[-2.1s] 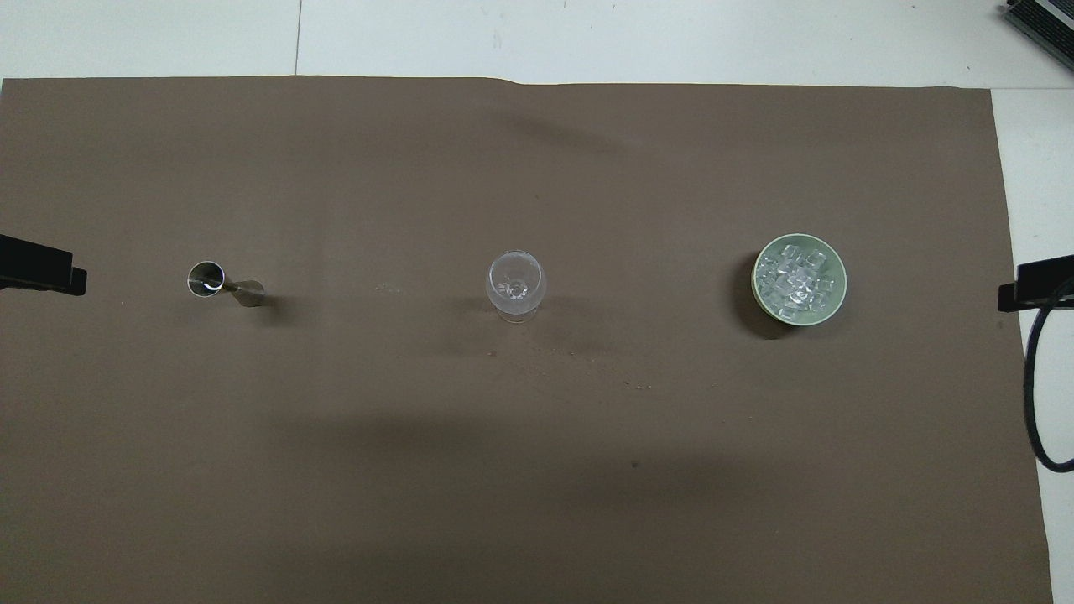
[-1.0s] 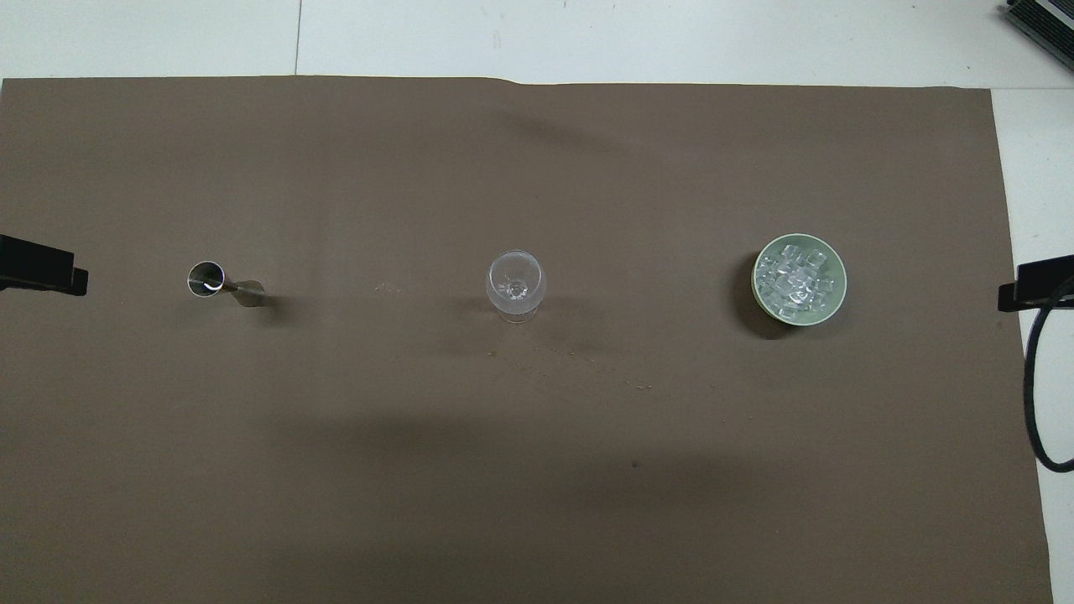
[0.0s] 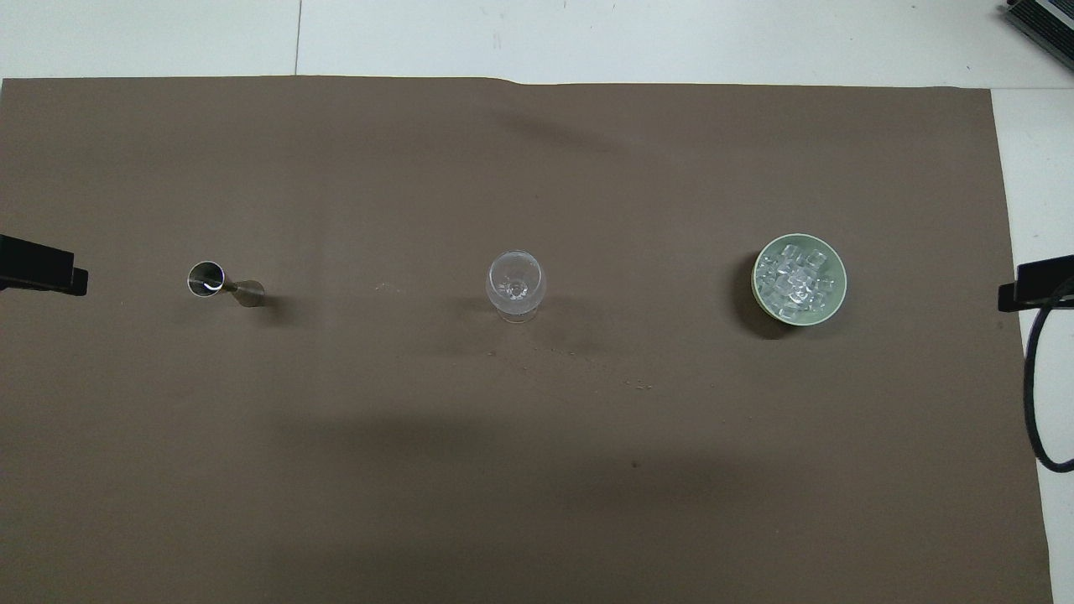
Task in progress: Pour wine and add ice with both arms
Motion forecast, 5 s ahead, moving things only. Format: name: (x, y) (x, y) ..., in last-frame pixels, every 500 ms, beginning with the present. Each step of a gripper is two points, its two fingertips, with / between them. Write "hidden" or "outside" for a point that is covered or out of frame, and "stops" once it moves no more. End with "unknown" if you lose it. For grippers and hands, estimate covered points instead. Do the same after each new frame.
robot's left gripper: (77, 283)/outside (77, 283)/outside (78, 282)/outside (78, 283)/outside (64, 282)/outside (102, 265)/(10, 272) (99, 232)/(19, 257) (113, 210)/(55, 264) (103, 209)/(73, 280) (133, 228)/(122, 298) (140, 245)/(141, 311)

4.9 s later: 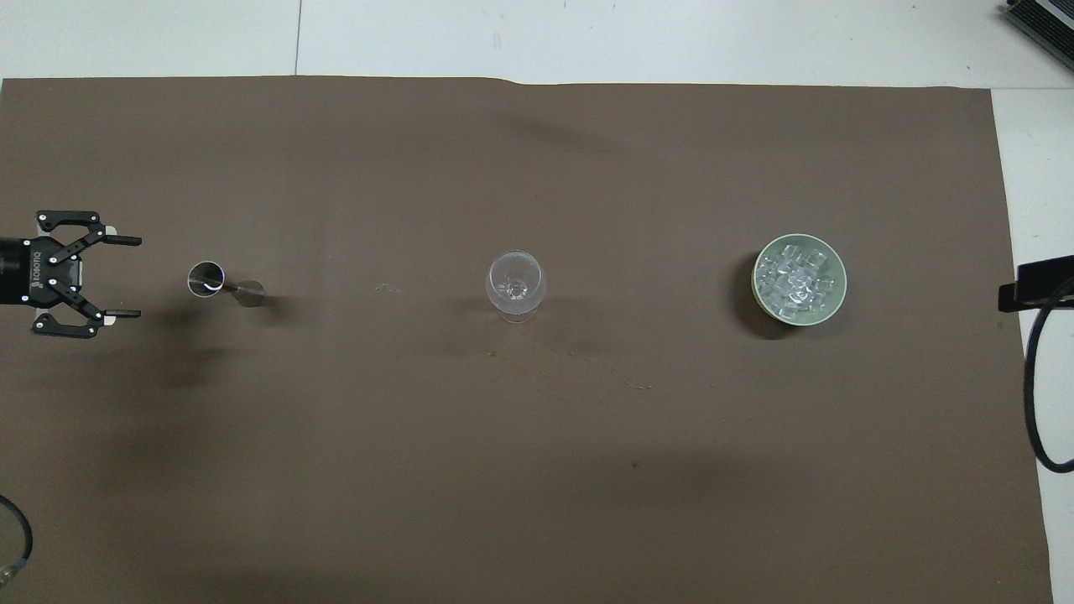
robot's left gripper: (139, 244)/(138, 310) (157, 258)/(163, 319) (178, 272)/(186, 330) (197, 271)/(209, 329) (201, 264)/(217, 322) (213, 261)/(231, 319) (219, 258)/(238, 315) (224, 262)/(240, 308) (225, 262)/(239, 304) (228, 265)/(240, 299) (233, 275)/(239, 288)

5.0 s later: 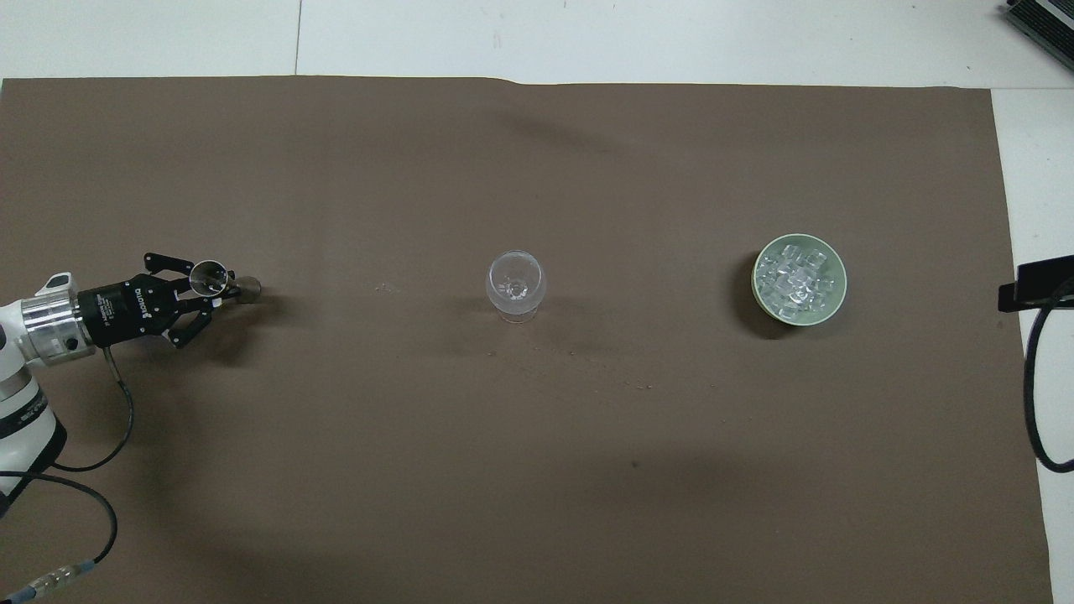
metal jigger: (225, 284) (225, 283) (215, 274) (214, 259) (234, 246) (286, 236) (361, 229) (420, 232) (449, 244) (456, 253) (461, 250)
robot's left gripper: (234, 275)/(238, 288) (233, 275)/(238, 288) (228, 270)/(233, 283) (227, 255)/(231, 270) (241, 244)/(245, 259) (288, 228)/(293, 244) (359, 220)/(365, 237) (421, 228)/(427, 245) (443, 238)/(449, 255) (451, 248)/(456, 265) (451, 237)/(455, 254)

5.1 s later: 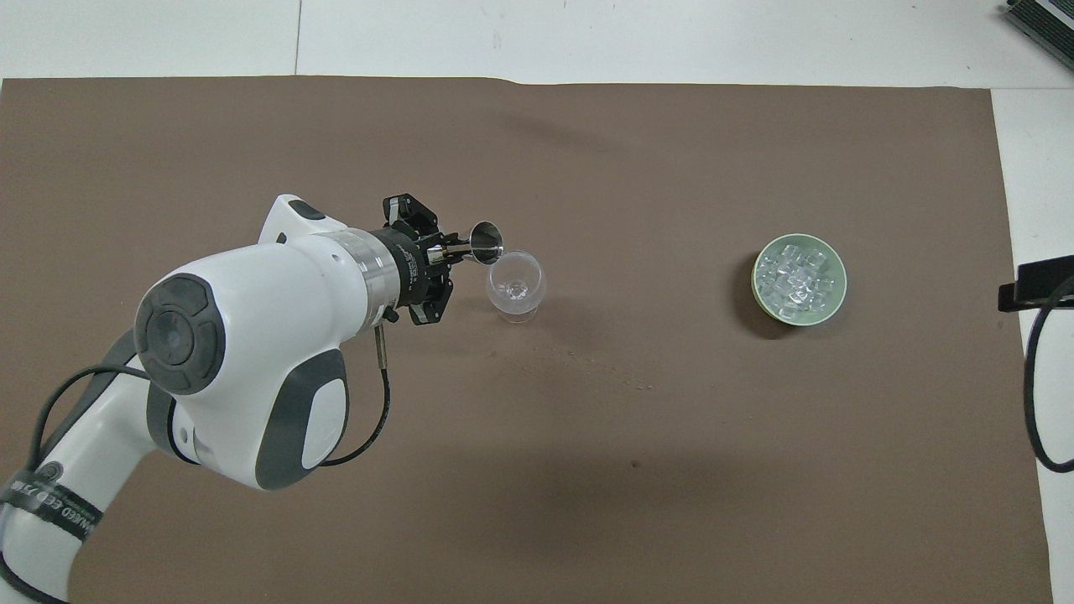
metal jigger: (461, 248) (472, 255) (472, 263) (458, 253) (460, 255) (460, 246) (454, 232) (457, 226) (463, 228) (469, 236) (473, 245)
robot's left gripper: (452, 236)/(456, 253) (458, 240)/(461, 257) (460, 247)/(460, 264) (450, 239)/(450, 256) (455, 242)/(452, 258) (454, 229)/(449, 245) (451, 218)/(444, 234) (454, 208)/(444, 222) (466, 215)/(453, 228) (472, 219)/(459, 231) (476, 233)/(465, 247)

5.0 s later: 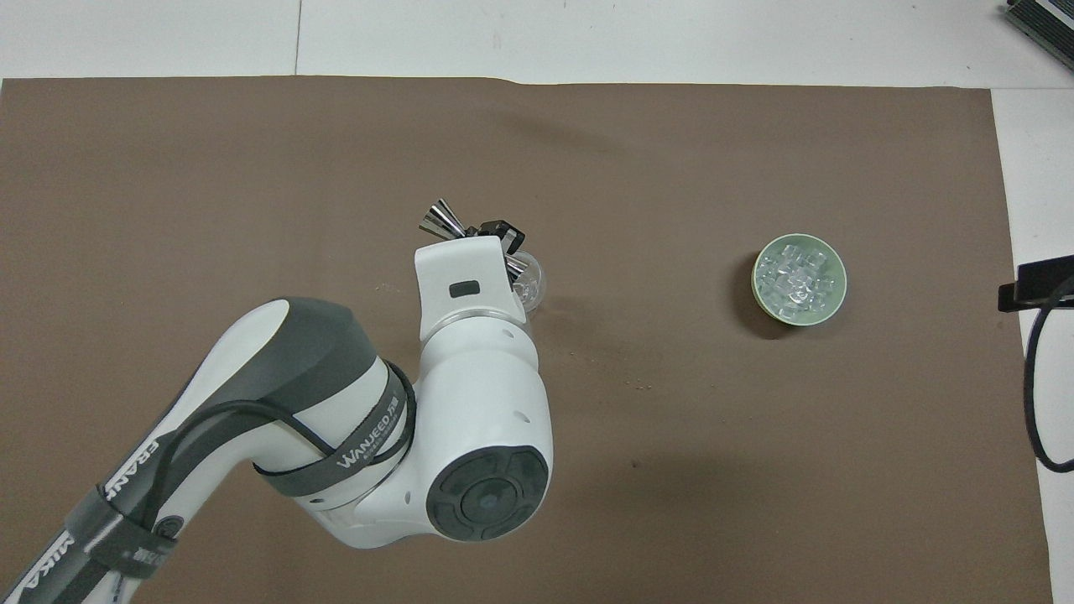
metal jigger: (473, 245) (470, 236) (477, 243) (475, 243) (432, 228) (370, 210) (308, 211) (252, 223) (204, 248) (180, 274) (159, 286)
robot's left gripper: (475, 233)/(465, 247) (465, 220)/(459, 236) (467, 227)/(465, 244) (469, 231)/(469, 249) (435, 216)/(436, 233) (374, 204)/(377, 221) (313, 205)/(317, 222) (251, 219)/(256, 235) (214, 240)/(218, 255) (196, 272)/(199, 286) (172, 282)/(175, 296)
robot's right gripper: outside/(1008, 299) outside/(1008, 299) outside/(1008, 299) outside/(1008, 299) outside/(1008, 299) outside/(1008, 299) outside/(1003, 276) (1011, 272)/(921, 271) (951, 252)/(870, 257) (906, 247)/(835, 261) (867, 250)/(804, 268)

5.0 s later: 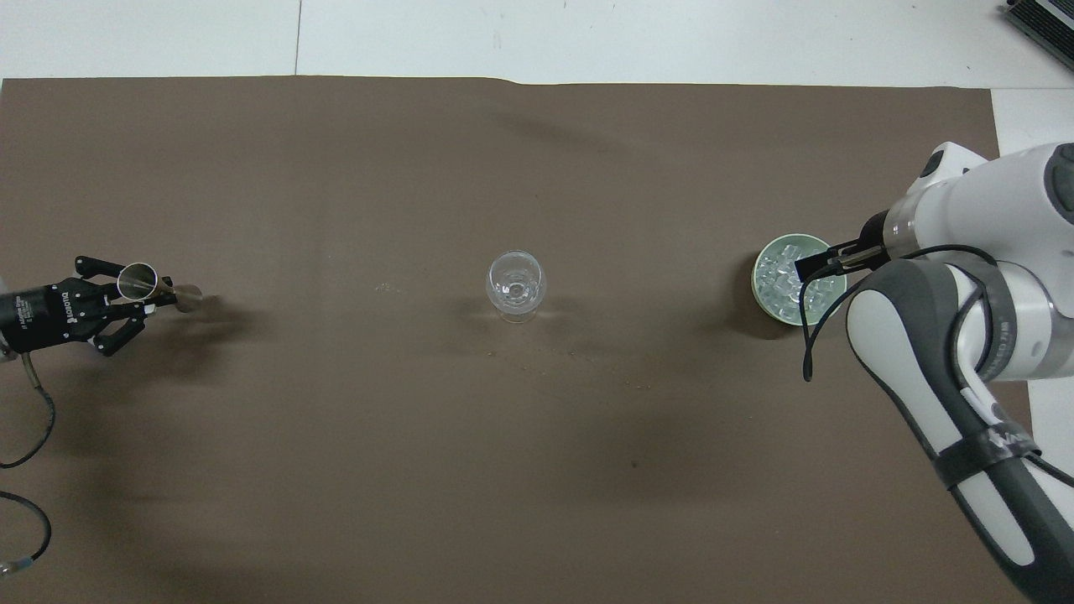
clear ice cube: (787, 297) (787, 297) (787, 297) (787, 297) (787, 297) (787, 297) (787, 297) (789, 295) (798, 286) (809, 273) (812, 265)
robot's left gripper: (171, 282)/(175, 295) (173, 279)/(177, 293) (178, 278)/(182, 292) (188, 285)/(192, 298) (188, 288)/(192, 301) (177, 274)/(189, 320) (134, 270)/(147, 331) (83, 254)/(91, 322) (55, 225)/(53, 302) (74, 212)/(50, 292) (124, 210)/(65, 274)
robot's right gripper: (866, 250)/(803, 269) (847, 259)/(790, 283) (827, 264)/(775, 292) (823, 267)/(771, 296) (819, 270)/(775, 295) (811, 274)/(779, 292) (805, 277)/(785, 288) (803, 277)/(790, 284) (814, 270)/(799, 278) (832, 260)/(815, 268) (829, 254)/(811, 259)

